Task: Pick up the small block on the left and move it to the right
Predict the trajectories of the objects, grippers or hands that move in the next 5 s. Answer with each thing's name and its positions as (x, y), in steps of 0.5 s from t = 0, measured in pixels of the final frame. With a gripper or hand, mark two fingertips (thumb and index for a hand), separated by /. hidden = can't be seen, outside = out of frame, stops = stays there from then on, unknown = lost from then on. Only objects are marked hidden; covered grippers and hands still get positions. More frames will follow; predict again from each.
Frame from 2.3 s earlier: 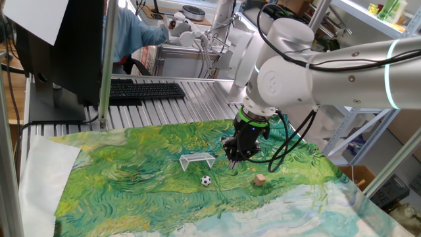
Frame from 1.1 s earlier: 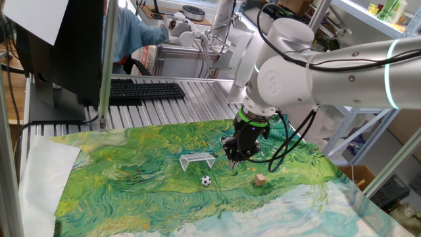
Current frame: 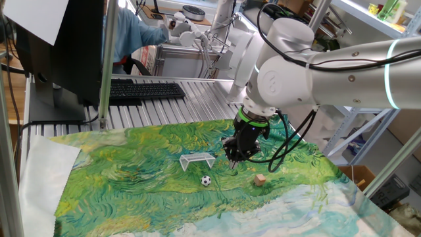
operator's gloved hand: (167, 26)/(172, 22) (167, 26)/(172, 22) (167, 26)/(172, 22) (168, 26)/(173, 22) (171, 26)/(176, 22) (174, 25)/(179, 22) stops
gripper: (231, 168)/(231, 168) (231, 168)/(231, 168) (231, 168)/(231, 168) (232, 168)/(232, 168) (242, 169)/(242, 169) (244, 164)/(244, 164) (248, 158)/(248, 158) stops

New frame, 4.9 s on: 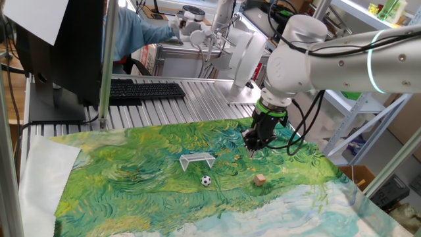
operator's gloved hand: (178, 24)/(182, 20) (170, 23)/(175, 19) (159, 22)/(164, 19) (150, 22)/(155, 18) (148, 22)/(153, 18) (148, 22)/(153, 18) (149, 22)/(154, 18) (150, 21)/(155, 17) (152, 21)/(157, 17) (157, 23)/(162, 19) (160, 25)/(164, 21)
gripper: (249, 156)/(249, 156) (249, 156)/(249, 156) (249, 156)/(249, 156) (249, 156)/(249, 156) (249, 156)/(249, 156) (249, 156)/(249, 156) (249, 156)/(250, 156) (249, 155)/(254, 155) (258, 153)/(258, 153) (263, 156)/(263, 156) (270, 155)/(270, 155)

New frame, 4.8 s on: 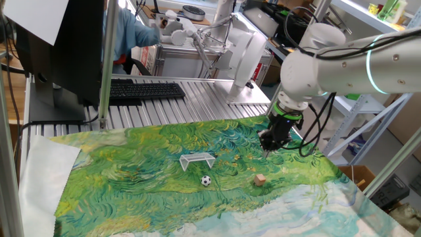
operator's gloved hand: (159, 24)/(163, 20) (161, 26)/(166, 22) (164, 27)/(168, 23) (166, 29)/(171, 25) (165, 32)/(170, 28) (165, 35)/(170, 31) (164, 38)/(169, 34) (163, 39)/(169, 35) (163, 41)/(168, 37) stops
gripper: (265, 156)/(265, 156) (272, 156)/(272, 156) (276, 158)/(276, 158) (274, 159)/(274, 159) (273, 162)/(273, 162) (269, 166)/(269, 166) (267, 169)/(267, 169) (266, 171)/(266, 171) (265, 174)/(265, 174) (264, 176)/(264, 176) (262, 176)/(262, 176)

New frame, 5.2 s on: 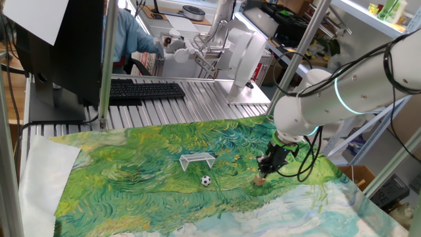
small wooden cube: (260, 180) (260, 180) (260, 180) (260, 180) (260, 180) (260, 180) (260, 180) (261, 180) (261, 178) (263, 173) (265, 169)
gripper: (261, 177)/(262, 177) (258, 177)/(264, 176) (255, 179)/(270, 176) (255, 180)/(270, 177) (254, 180)/(270, 177) (256, 181)/(267, 178) (256, 181)/(267, 178) (259, 181)/(264, 179) (259, 179)/(264, 178) (261, 172)/(266, 171) (264, 167)/(269, 166)

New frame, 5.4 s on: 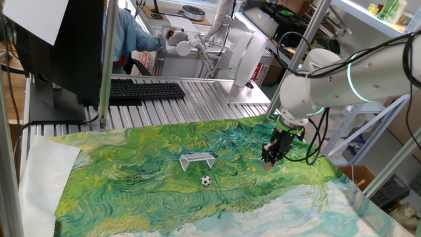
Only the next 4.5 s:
small wooden cube: (267, 165) (268, 164) (266, 162) (261, 164) (254, 171) (248, 177) stops
operator's gloved hand: (164, 36)/(169, 32) (164, 34)/(169, 30) (161, 32)/(166, 28) (157, 33)/(163, 29) (154, 37)/(160, 33) (151, 40)/(157, 36) stops
gripper: (264, 166)/(269, 165) (265, 165)/(271, 164) (263, 164)/(269, 163) (255, 166)/(261, 165) (248, 174)/(254, 173) (245, 178)/(251, 178) stops

